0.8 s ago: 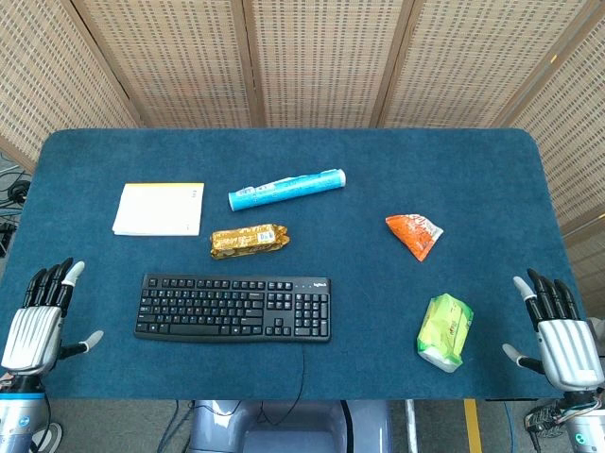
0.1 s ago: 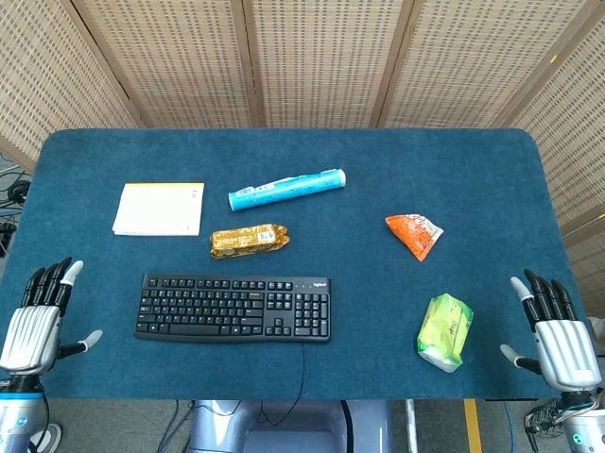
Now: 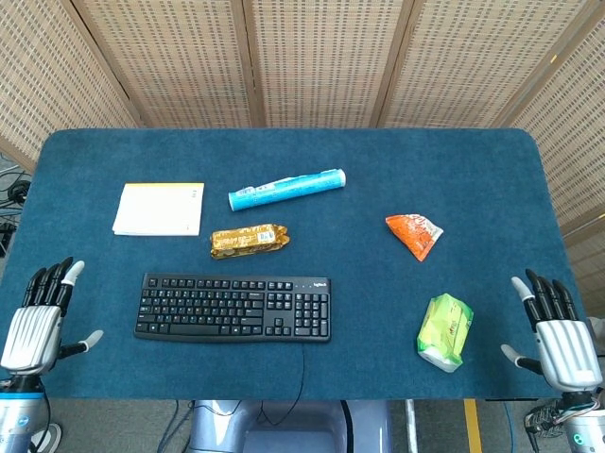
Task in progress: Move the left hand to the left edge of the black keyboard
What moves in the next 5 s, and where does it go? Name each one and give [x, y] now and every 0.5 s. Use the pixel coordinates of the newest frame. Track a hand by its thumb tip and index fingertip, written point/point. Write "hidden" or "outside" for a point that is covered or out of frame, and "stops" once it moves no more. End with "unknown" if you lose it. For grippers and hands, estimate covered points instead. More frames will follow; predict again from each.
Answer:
left robot hand: [101, 332]/[81, 263] [99, 328]/[79, 262] [86, 312]/[87, 259] [85, 306]/[100, 263] [100, 307]/[118, 271] [120, 308]/[137, 278] [133, 310]/[149, 281] [136, 308]/[152, 281] [137, 309]/[151, 281] [138, 310]/[152, 282] [142, 305]/[156, 274]

